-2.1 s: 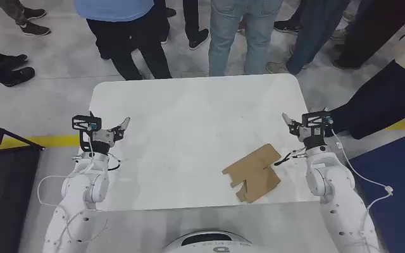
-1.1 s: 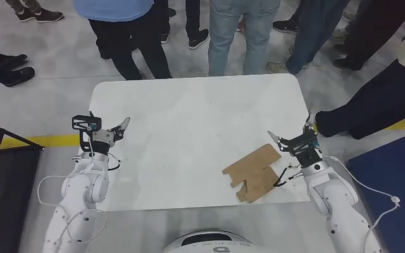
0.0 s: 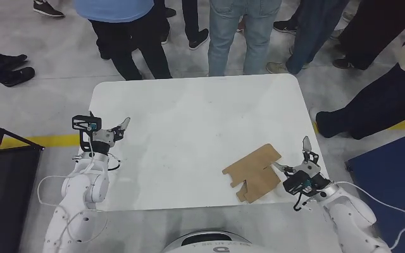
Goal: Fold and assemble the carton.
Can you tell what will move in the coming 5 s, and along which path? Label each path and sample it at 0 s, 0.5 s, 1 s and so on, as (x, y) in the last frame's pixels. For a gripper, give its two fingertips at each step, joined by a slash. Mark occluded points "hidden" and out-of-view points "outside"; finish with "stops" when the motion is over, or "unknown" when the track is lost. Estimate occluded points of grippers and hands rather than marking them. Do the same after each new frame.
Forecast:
brown cardboard carton: (253, 173) (253, 173) (253, 173) (252, 171) (250, 161) (250, 145) (249, 135) (243, 116) (237, 98) (204, 107) (206, 104)
robot's right gripper: (271, 163)/(303, 136) (275, 190)/(278, 175) (273, 193)/(273, 179) (269, 195)/(265, 180) (253, 175)/(253, 172) (261, 154)/(262, 154) (257, 147)/(258, 147) (254, 110)/(254, 110) (253, 110)/(253, 110) (221, 128)/(221, 127) (224, 117)/(225, 116)

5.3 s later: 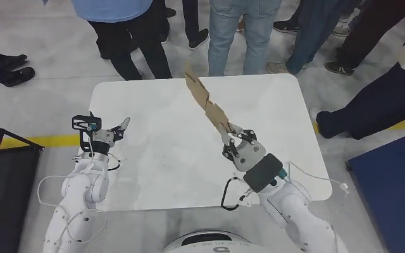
brown cardboard carton: (207, 101) (206, 87) (219, 78) (232, 70) (219, 73) (210, 76) (207, 78) (204, 80) (201, 81) (199, 83) (194, 86)
robot's left gripper: (89, 113)/(131, 119) (89, 113)/(131, 119) (89, 113)/(131, 119) (89, 113)/(131, 119) (155, 116)/(170, 120) (174, 127)/(175, 124) (188, 123)/(169, 116) (189, 109)/(169, 104) (179, 99)/(164, 95) (176, 96)/(176, 96) (171, 95)/(171, 95)
robot's right gripper: (219, 121)/(220, 121) (228, 106)/(228, 106) (236, 102)/(236, 102) (243, 97)/(243, 97) (219, 100)/(219, 100) (227, 94)/(227, 94) (219, 98)/(219, 98) (217, 97)/(217, 97) (216, 97)/(216, 97) (215, 100)/(215, 100) (219, 101)/(223, 100)

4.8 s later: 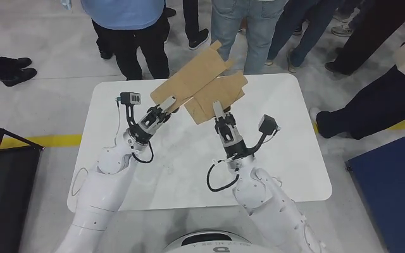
brown cardboard carton: (199, 84) (185, 88) (186, 95) (190, 97) (193, 98) (192, 97) (193, 97) (192, 97) (190, 96) (194, 96) (199, 97)
robot's left gripper: (176, 97)/(176, 97) (166, 95)/(166, 95) (176, 101)/(176, 102) (177, 104)/(177, 104) (184, 104)/(184, 105) (184, 102)/(184, 102) (186, 103)/(186, 103) (187, 104)/(187, 104) (185, 103)/(185, 103) (188, 103)/(188, 103) (193, 106)/(193, 106)
robot's right gripper: (215, 100)/(216, 100) (240, 100)/(243, 102) (224, 107)/(233, 102) (194, 124)/(222, 107) (178, 131)/(197, 112) (187, 119)/(202, 106) (193, 108)/(214, 94) (201, 103)/(215, 98) (206, 99)/(224, 102) (228, 86)/(206, 107) (223, 83)/(204, 100)

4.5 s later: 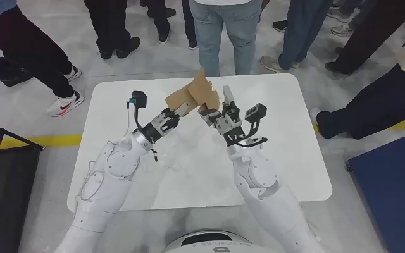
brown cardboard carton: (194, 96) (199, 97) (203, 98) (199, 99) (197, 99) (194, 99) (197, 98) (202, 96) (207, 95) (218, 94) (218, 96)
robot's left gripper: (188, 103)/(188, 103) (193, 106)/(193, 106) (194, 110)/(194, 110) (194, 109)/(194, 109) (193, 108)/(193, 109) (198, 110)/(198, 110) (201, 114)/(201, 115) (201, 113)/(201, 113) (193, 105)/(206, 123) (172, 106)/(193, 126) (162, 108)/(181, 122)
robot's right gripper: (228, 86)/(206, 107) (223, 83)/(204, 100) (221, 81)/(221, 81) (225, 82)/(208, 97) (231, 82)/(204, 107) (233, 87)/(201, 108) (216, 99)/(196, 113) (215, 96)/(198, 107) (216, 90)/(216, 90) (233, 81)/(233, 82) (233, 83)/(233, 83)

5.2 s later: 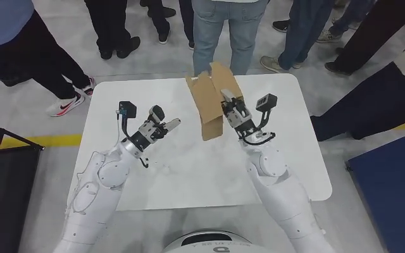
brown cardboard carton: (215, 98) (210, 111) (209, 114) (214, 119) (222, 126) (233, 134) (252, 138) (252, 135) (248, 135) (243, 135) (241, 137)
robot's left gripper: (160, 109)/(180, 121) (167, 110)/(187, 123) (172, 105)/(194, 120) (160, 106)/(181, 117) (148, 103)/(170, 111) (149, 103)/(169, 111) (155, 101)/(173, 110) (171, 98)/(187, 115) (189, 96)/(204, 123) (187, 89)/(207, 113) (194, 92)/(218, 118)
robot's right gripper: (223, 88)/(223, 88) (215, 105)/(215, 105) (205, 116)/(205, 116) (213, 108)/(213, 109) (215, 123)/(215, 123) (250, 120)/(249, 120) (276, 117)/(276, 118) (249, 124)/(249, 124) (248, 122)/(248, 122) (252, 121)/(251, 121) (248, 124)/(248, 124)

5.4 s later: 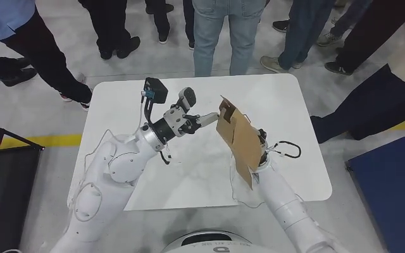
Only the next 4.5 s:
brown cardboard carton: (240, 138) (238, 138) (235, 138) (233, 138) (232, 139) (232, 139) (230, 140) (227, 140) (224, 140) (222, 138)
robot's left gripper: (193, 91)/(219, 117) (187, 90)/(213, 116) (188, 92)/(217, 116) (187, 92)/(218, 116) (191, 95)/(221, 119) (189, 90)/(219, 115) (157, 96)/(179, 108) (181, 97)/(204, 111) (186, 98)/(209, 117) (185, 98)/(210, 119)
robot's right gripper: (248, 125)/(247, 125) (249, 126)/(249, 126) (247, 128)/(247, 128) (246, 128)/(245, 129) (242, 130)/(241, 130) (242, 130)/(242, 130) (243, 130)/(242, 130) (236, 130)/(235, 130) (232, 126)/(232, 127) (229, 124)/(228, 125)

